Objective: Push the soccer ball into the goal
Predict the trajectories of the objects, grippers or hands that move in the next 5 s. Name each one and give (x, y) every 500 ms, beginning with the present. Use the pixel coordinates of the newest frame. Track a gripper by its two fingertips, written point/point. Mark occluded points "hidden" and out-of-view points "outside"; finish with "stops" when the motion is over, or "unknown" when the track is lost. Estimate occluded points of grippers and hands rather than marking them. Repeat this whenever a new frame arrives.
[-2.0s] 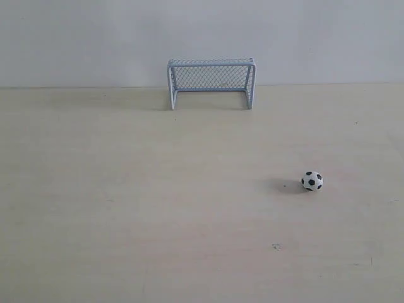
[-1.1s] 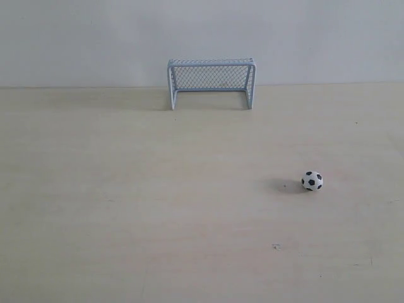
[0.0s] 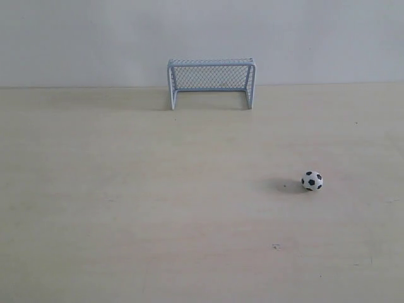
black robot gripper: outside outside outside outside outside (366, 164)/(364, 160) (339, 190)/(336, 187) (331, 194)/(329, 191) (335, 201)/(332, 197) (331, 196)/(328, 193) (277, 146)/(276, 143)

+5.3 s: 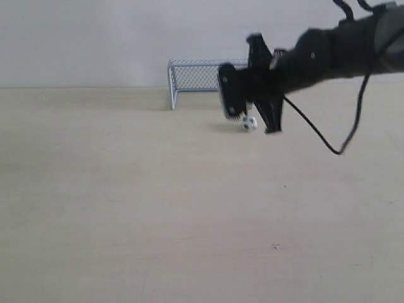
small black and white soccer ball: (249, 124) (123, 152) hidden hidden hidden hidden hidden hidden hidden hidden hidden
black robot gripper: (241, 112)/(241, 109) (276, 135)/(276, 131) (314, 161)/(314, 155) (325, 174)/(327, 168) (323, 181)/(326, 174) (324, 182)/(327, 175) (335, 166)/(339, 160) (356, 136)/(362, 130) outside outside outside

